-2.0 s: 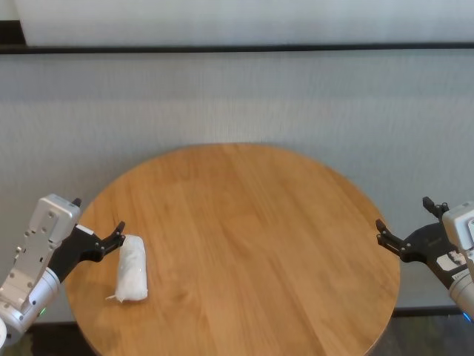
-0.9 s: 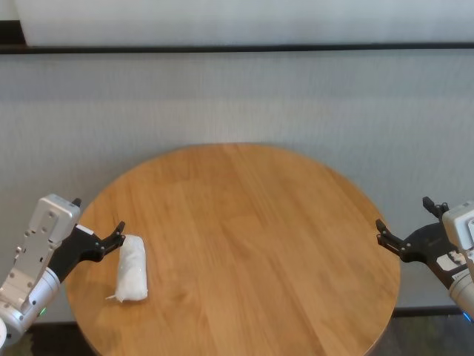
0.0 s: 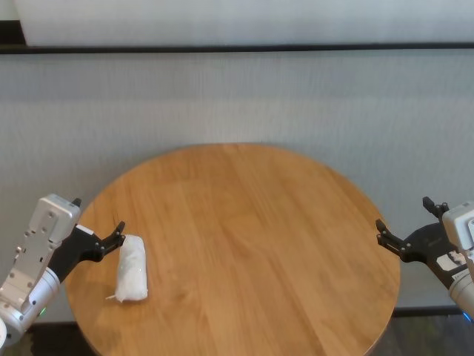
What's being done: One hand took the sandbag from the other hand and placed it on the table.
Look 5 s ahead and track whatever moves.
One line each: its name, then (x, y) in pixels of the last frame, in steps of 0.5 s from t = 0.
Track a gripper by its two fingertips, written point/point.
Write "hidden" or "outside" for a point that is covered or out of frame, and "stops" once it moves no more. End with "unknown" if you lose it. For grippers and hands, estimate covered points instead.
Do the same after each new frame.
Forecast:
left gripper: (78, 200)/(122, 222) (78, 200)/(122, 222) (78, 200)/(122, 222) (80, 199)/(123, 222) (82, 200)/(124, 220) (85, 206)/(126, 223) (93, 228)/(135, 245) (102, 239)/(143, 256) (111, 249)/(151, 268) (115, 257)/(154, 277) (111, 260)/(151, 280)

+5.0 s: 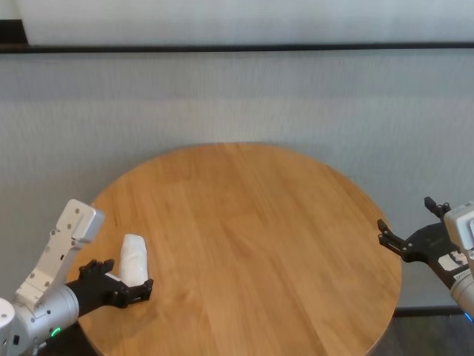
white plastic-wrapped sandbag: (132, 268) (132, 268) (132, 268) (131, 267) (131, 266) (129, 265) (127, 264) stops
left gripper: (111, 260)/(151, 280) (108, 262)/(148, 282) (108, 263)/(147, 283) (108, 263)/(147, 284) (109, 263)/(147, 284) (107, 263)/(146, 284) (104, 264)/(143, 286) (102, 264)/(140, 285) (101, 265)/(139, 286) (101, 265)/(139, 287) (105, 264)/(143, 285)

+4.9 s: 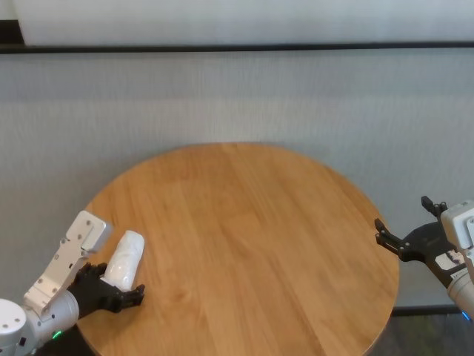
white plastic-wrapped sandbag: (123, 263) (124, 263) (124, 263) (130, 261) (132, 261) (132, 261) (132, 261) (132, 261) (132, 260) (149, 255) (176, 245)
left gripper: (104, 264)/(143, 286) (106, 265)/(142, 285) (107, 266)/(141, 285) (111, 268)/(138, 283) (113, 268)/(137, 282) (114, 268)/(138, 282) (114, 268)/(138, 282) (114, 268)/(138, 282) (114, 267)/(137, 281) (131, 261)/(152, 278) (154, 249)/(175, 271)

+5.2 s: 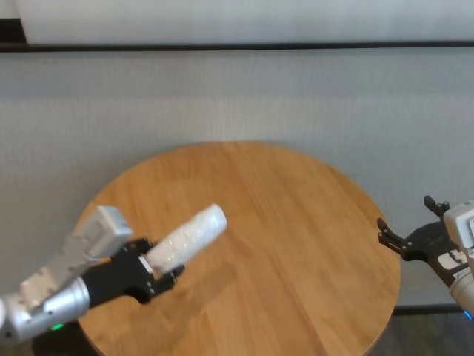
white plastic-wrapped sandbag: (186, 240) (193, 233) (202, 233) (215, 243) (222, 250) stops
left gripper: (162, 243)/(182, 268) (166, 235)/(186, 265) (174, 233)/(193, 266) (187, 241)/(204, 276) (195, 246)/(211, 282) stops
right gripper: (427, 197)/(379, 219) (427, 197)/(379, 219) (427, 197)/(379, 219) (427, 197)/(379, 219) (422, 196)/(375, 220) (377, 193)/(335, 231) (355, 203)/(316, 255) (349, 208)/(314, 268) (327, 215)/(301, 275) (304, 214)/(286, 272) (298, 209)/(283, 265)

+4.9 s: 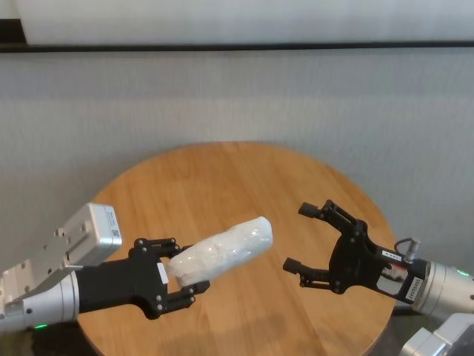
right gripper: (300, 208)/(284, 264) (291, 213)/(279, 267) (282, 216)/(274, 267) (274, 217)/(267, 268) (263, 222)/(259, 271) (253, 216)/(249, 265) (248, 214)/(243, 263) (247, 210)/(241, 259) (245, 209)/(239, 258) (244, 208)/(238, 257) (243, 205)/(237, 255)

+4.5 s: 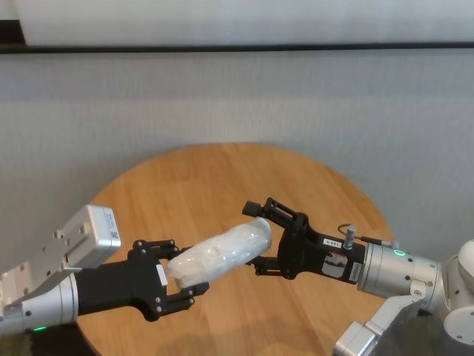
right gripper: (244, 208)/(238, 257) (243, 205)/(237, 255) (243, 202)/(236, 253) (243, 203)/(236, 254) (242, 204)/(236, 254) (241, 209)/(236, 249) (240, 215)/(237, 244) (240, 220)/(238, 241) stops

